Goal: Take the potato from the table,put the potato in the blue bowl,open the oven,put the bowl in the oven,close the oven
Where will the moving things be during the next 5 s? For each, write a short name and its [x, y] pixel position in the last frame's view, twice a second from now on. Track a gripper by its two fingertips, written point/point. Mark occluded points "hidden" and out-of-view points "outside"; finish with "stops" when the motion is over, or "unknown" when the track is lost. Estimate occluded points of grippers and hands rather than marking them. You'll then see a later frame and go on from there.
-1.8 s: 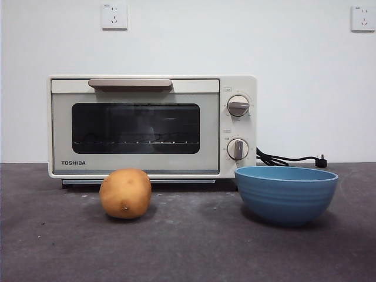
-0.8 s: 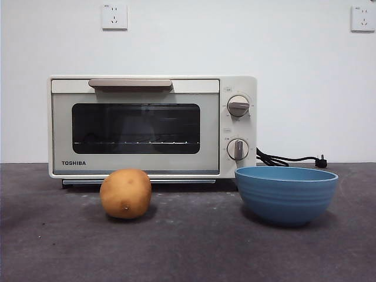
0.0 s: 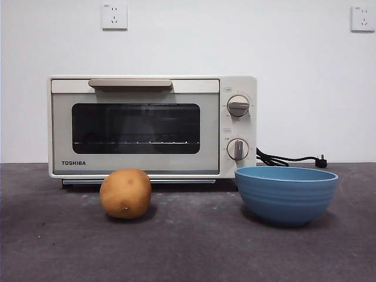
orange-brown potato: [126, 194] [126, 194] [126, 194] [126, 194] [126, 194] [126, 192] [164, 111] [243, 127] [280, 176] [283, 192] [283, 193]
right gripper: outside outside outside [154, 39]/[200, 74] [95, 132]/[161, 148] [96, 182]/[155, 183] [139, 107]/[188, 110] [217, 126]/[265, 122] [253, 176]/[298, 169] [253, 170]/[301, 167] [283, 98]/[335, 107]

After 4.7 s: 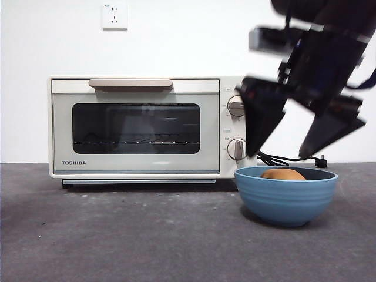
orange-brown potato: [283, 193] [283, 193] [283, 193] [283, 193] [283, 193] [283, 193] [283, 193] [284, 190] [246, 128] [183, 109] [172, 120]
blue bowl: [286, 196] [286, 196] [286, 196] [286, 196] [286, 196] [286, 196] [286, 196] [287, 193] [246, 132] [181, 112] [171, 122]
oven door with glass window: [136, 126] [136, 126] [136, 126] [133, 127] [125, 150] [119, 183] stops
left gripper: outside [89, 39]/[90, 36] [106, 59]/[108, 57] [128, 85]/[130, 83] [125, 101]/[128, 99] [110, 80]/[113, 78] outside outside outside outside outside
right gripper: [250, 157]/[302, 156] [303, 60]/[355, 75] [326, 22]/[375, 42] [328, 21]/[375, 41] [336, 31]/[375, 50] [340, 60]/[375, 77] [312, 147]/[360, 159] [321, 176]/[337, 179] [285, 127]/[290, 129] [217, 109]/[221, 111] [201, 121]/[205, 123]

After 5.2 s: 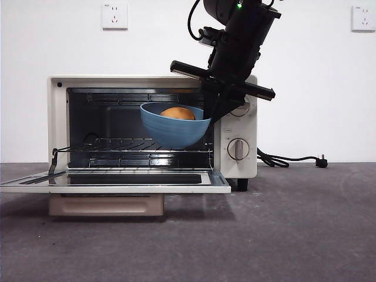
blue bowl: [176, 125] [170, 129] [167, 130] [167, 130] [167, 130] [167, 130] [167, 130] [167, 130] [168, 126] [169, 120] [170, 118]
oven door with glass window: [119, 183] [119, 183] [119, 183] [119, 183] [119, 183] [119, 183] [119, 183] [119, 183] [120, 172] [122, 153] [127, 131]
left gripper: outside outside outside outside outside outside outside outside [17, 195]/[19, 191] [30, 171]/[32, 167] [43, 138]/[45, 135]
right gripper: [205, 125]/[209, 126] [197, 116]/[210, 126] [193, 113]/[214, 122] [213, 61]/[234, 69] [228, 22]/[250, 34] outside outside outside outside outside outside

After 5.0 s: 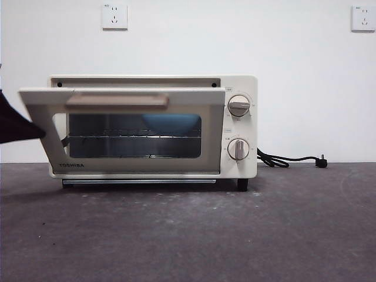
oven door with glass window: [128, 130] [136, 126] stops
left gripper: [43, 137]/[45, 133] [47, 115]/[48, 112] [42, 58]/[44, 55] outside outside outside outside outside outside outside outside

